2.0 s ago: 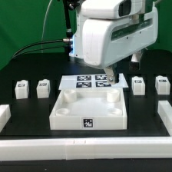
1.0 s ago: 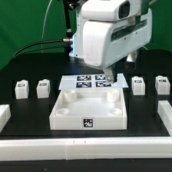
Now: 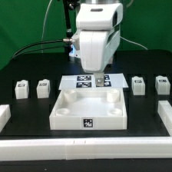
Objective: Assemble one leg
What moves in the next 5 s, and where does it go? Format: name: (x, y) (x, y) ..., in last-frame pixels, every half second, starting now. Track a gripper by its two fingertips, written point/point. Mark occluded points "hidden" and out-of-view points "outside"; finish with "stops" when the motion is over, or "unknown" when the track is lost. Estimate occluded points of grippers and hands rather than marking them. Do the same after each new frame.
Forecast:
white square tabletop: (89, 108) (89, 108) (89, 108) (89, 108) (89, 108) (87, 109) (91, 111) (104, 115) (117, 119) (123, 120) (128, 121)
robot gripper: (100, 86)/(108, 69) (87, 88)/(91, 73) (85, 93)/(88, 78) (84, 100)/(87, 85) (85, 100)/(86, 92) (85, 98)/(86, 94) (88, 99)/(89, 95) (97, 102)/(98, 98) (107, 107)/(106, 101) (112, 111)/(111, 100) (116, 115)/(114, 99)

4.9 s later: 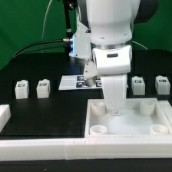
robot gripper: (116, 115)/(114, 99) (114, 108)/(114, 91) (110, 93)/(115, 78) (105, 89)/(118, 77) (106, 81)/(134, 76) (122, 76)/(155, 74) (137, 74)/(167, 73) (146, 73)/(170, 72) (145, 72)/(170, 71) (147, 77)/(170, 76) (149, 85)/(170, 84)

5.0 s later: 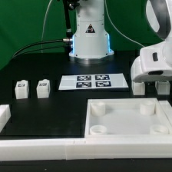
white table leg: (163, 85) (163, 85) (164, 85) (158, 76) (149, 65) (140, 53) (142, 55) (142, 56) (140, 56) (143, 59) (155, 69)
robot gripper: (149, 85)/(170, 84) (149, 87)/(170, 86) (156, 87)/(170, 86) (150, 78)/(164, 77) (141, 66)/(156, 65) (132, 54)/(148, 53) (135, 57)/(151, 55) (133, 56)/(151, 53) (131, 55)/(151, 51) (133, 56)/(155, 53) (145, 67)/(166, 63)

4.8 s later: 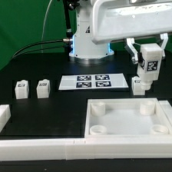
white table leg: (149, 65) (163, 76) (162, 81) (159, 89) (162, 98) (162, 104) (163, 107) (161, 112) (162, 113) (163, 113) (163, 113)
robot gripper: (140, 63)/(162, 59) (154, 74)/(170, 70) (153, 78)/(170, 74) (150, 86)/(170, 82) (153, 94)/(170, 90) (152, 100)/(170, 95) (154, 103)/(170, 98) (152, 109)/(170, 104) (148, 109)/(170, 104) (142, 108)/(170, 100) (142, 108)/(170, 99)

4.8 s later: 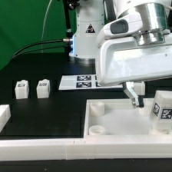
white table leg: (163, 113) (163, 113) (163, 113) (163, 113) (163, 113) (160, 113) (157, 113) (156, 113) (158, 113) (161, 114) (165, 114)
robot gripper: (141, 107)/(170, 100) (143, 108)/(170, 99) (143, 108)/(170, 98) (141, 107)/(170, 96) (141, 107)/(170, 96) (143, 108)/(170, 100) (146, 110)/(168, 103) (147, 109)/(167, 107) (146, 107)/(166, 110) (145, 104)/(166, 113) (146, 103)/(170, 113)

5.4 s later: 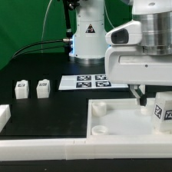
white table leg: (165, 114) (165, 114) (163, 114) (162, 114) (161, 114) (161, 114) (161, 114) stops
robot gripper: (144, 106)/(170, 108) (145, 110)/(170, 102) (150, 111)/(170, 103) (153, 110)/(170, 104) (152, 109)/(170, 105) (149, 107)/(170, 109) (152, 105)/(170, 111) (155, 104)/(170, 113) (150, 106)/(170, 111) (144, 109)/(170, 108) (145, 112)/(170, 103)

